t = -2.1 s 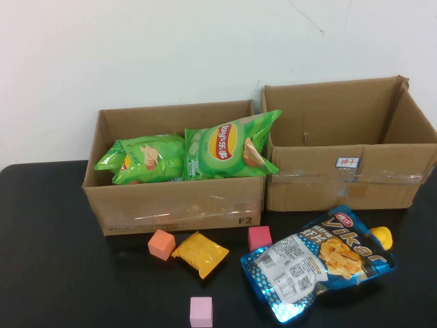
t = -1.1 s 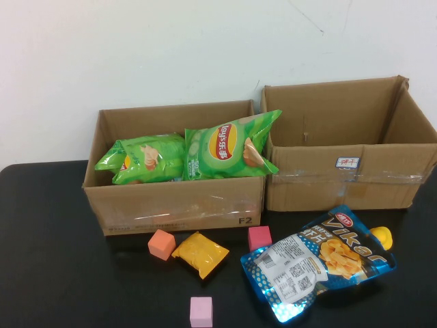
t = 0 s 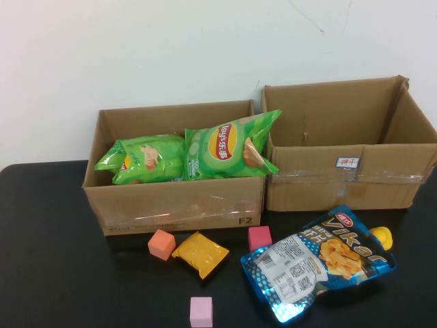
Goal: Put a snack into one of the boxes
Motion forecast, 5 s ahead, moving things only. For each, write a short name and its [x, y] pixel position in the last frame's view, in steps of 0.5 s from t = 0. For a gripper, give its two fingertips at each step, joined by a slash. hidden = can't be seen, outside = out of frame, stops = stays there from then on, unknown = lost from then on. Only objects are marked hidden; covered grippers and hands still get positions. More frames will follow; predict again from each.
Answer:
blue shrimp chip bag: [317, 263] [317, 263] [317, 263] [317, 263] [317, 263] [317, 263] [317, 263] [317, 264] [317, 264] [317, 265] [330, 273]
robot's left gripper: outside outside outside outside outside [5, 276]/[5, 276] [9, 281]/[9, 281] stops
robot's right gripper: outside outside outside outside outside [433, 275]/[433, 275] [371, 279]/[388, 287] [316, 249]/[343, 254] [301, 269]/[325, 260] [313, 267]/[315, 267] [326, 265]/[326, 264]

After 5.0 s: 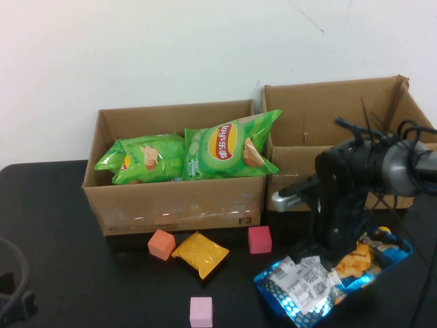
blue shrimp chip bag: [330, 273] [326, 270] [328, 269] [327, 269] [327, 270] [284, 227] [232, 172] [179, 118] [152, 123] [140, 141] [142, 143]
robot's right gripper: [326, 265]/[326, 264] [321, 259]/[323, 258] [279, 290]/[303, 261] [276, 307]/[294, 271] [299, 303]/[306, 286] [302, 280]/[311, 266] [248, 212]/[260, 199] [158, 137]/[169, 124] [128, 156]/[138, 144] [120, 146]/[141, 126] [214, 60]/[217, 56]

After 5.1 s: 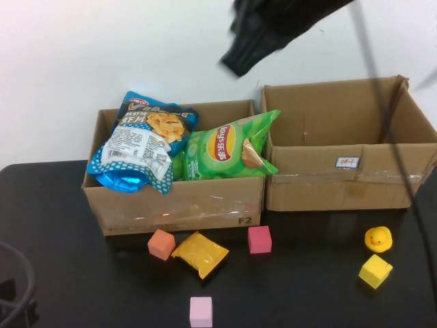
small yellow snack packet: [200, 254] [200, 254] [200, 254] [200, 254] [200, 254] [200, 254] [200, 254] [201, 254] [210, 254] [220, 255] [218, 255]
robot's left gripper: [11, 289]/[11, 289] [13, 289]/[13, 289] [50, 284]/[50, 284] [138, 283]/[138, 283] [190, 273]/[207, 281] [201, 249]/[227, 264] [202, 244]/[231, 256] [199, 252]/[226, 266] [214, 263]/[223, 268] [243, 252]/[243, 252] [206, 243]/[240, 259]
robot's right gripper: [239, 27]/[241, 26] outside outside outside outside outside stops

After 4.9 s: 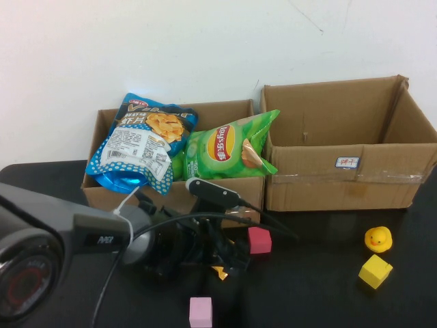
small yellow snack packet: [216, 255] [223, 255] [243, 258] [263, 260] [322, 176] [322, 113] hidden hidden hidden hidden hidden
red cube: [259, 240] [259, 240] [273, 243] [286, 247] [293, 247] stops
robot's left gripper: [213, 244]/[245, 256] [212, 247]/[246, 265] [230, 253]/[256, 270] [254, 262]/[267, 270] [320, 179]/[334, 186] [311, 85]/[326, 92] [294, 66]/[327, 81] [281, 18]/[284, 21] outside outside outside

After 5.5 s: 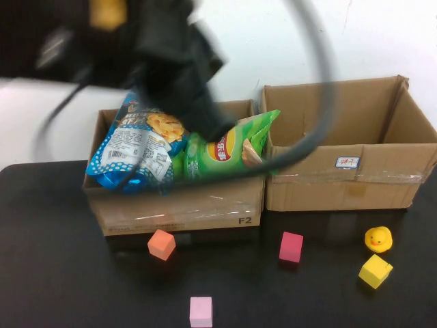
robot's left gripper: [208, 65]/[208, 65] [118, 204]/[118, 204] [103, 243]/[103, 243] outside outside outside outside stops

